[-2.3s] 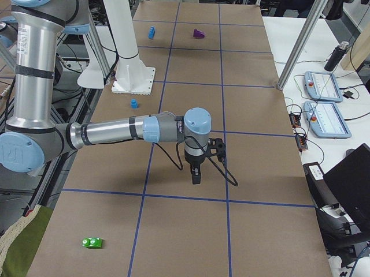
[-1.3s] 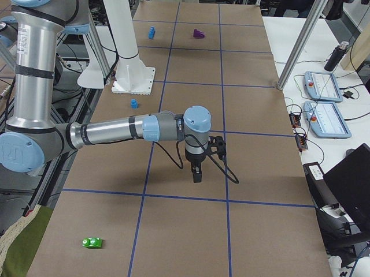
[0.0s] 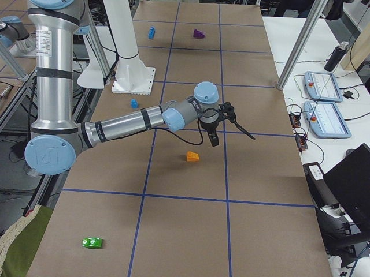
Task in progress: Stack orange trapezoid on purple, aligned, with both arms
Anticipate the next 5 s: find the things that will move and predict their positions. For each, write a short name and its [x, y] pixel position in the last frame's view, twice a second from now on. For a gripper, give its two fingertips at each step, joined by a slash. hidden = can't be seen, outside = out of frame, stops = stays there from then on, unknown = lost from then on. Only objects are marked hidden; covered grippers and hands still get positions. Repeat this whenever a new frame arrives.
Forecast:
purple trapezoid block: [198, 34] [198, 34] [198, 34] [198, 34] [198, 34] [199, 35] [205, 38] [207, 49] [205, 64] [201, 81] [200, 81]
robot's left gripper: [205, 1]/[202, 4] [201, 15]/[200, 19] [199, 27]/[198, 33] [198, 32]/[197, 36] [198, 32]/[196, 37] [198, 34]/[196, 36] [201, 37]/[200, 39] [207, 47]/[206, 49] [206, 69]/[206, 72] [199, 79]/[199, 82] [197, 81]/[197, 84]

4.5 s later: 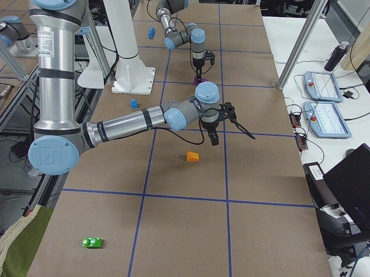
orange trapezoid block: [193, 156] [193, 156] [193, 156] [193, 156] [193, 156] [193, 156] [193, 156] [193, 156] [193, 156] [197, 134] [202, 108]
robot's left gripper: [199, 79]/[199, 82] [197, 81]/[197, 84] [197, 81]/[197, 84] [198, 79]/[197, 84] [201, 63]/[199, 70] [207, 26]/[202, 33] [212, 11]/[207, 17] [212, 10]/[207, 16] [212, 10]/[207, 16] [212, 10]/[206, 16] [211, 4]/[207, 11]
robot's right gripper: [208, 127]/[214, 143] [208, 127]/[214, 143] [208, 127]/[214, 143] [208, 127]/[214, 143] [206, 130]/[211, 146] [200, 137]/[202, 153] [195, 146]/[196, 161] [191, 150]/[192, 161] [189, 153]/[190, 160] [192, 146]/[193, 151] [207, 114]/[208, 118]

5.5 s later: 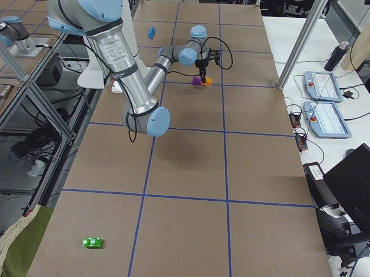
orange trapezoid block: [206, 81] [202, 75] [199, 72] [198, 74] [197, 76] stops
robot's left gripper: outside/[207, 3] outside/[206, 0] outside/[205, 0] outside/[205, 0] outside/[205, 0] outside/[205, 0] outside/[205, 0] outside/[205, 0] outside/[204, 1] outside outside
robot's right gripper: [204, 83]/[205, 87] [198, 69]/[198, 73] [196, 72]/[196, 75] [196, 75]/[196, 78] [195, 75]/[195, 78] [194, 75]/[194, 78] [194, 76]/[194, 79] [194, 74]/[194, 80] [198, 67]/[198, 76] [212, 73]/[214, 83] [223, 105]/[229, 118]

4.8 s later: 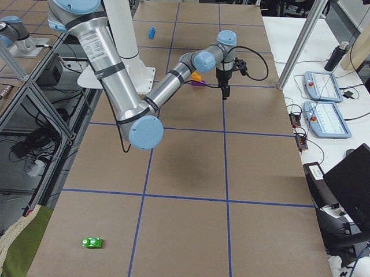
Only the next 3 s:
robot's right gripper: [220, 89]/[224, 101] [220, 129]/[226, 144] [202, 159]/[207, 177] [183, 180]/[184, 201] [187, 175]/[189, 196] stops

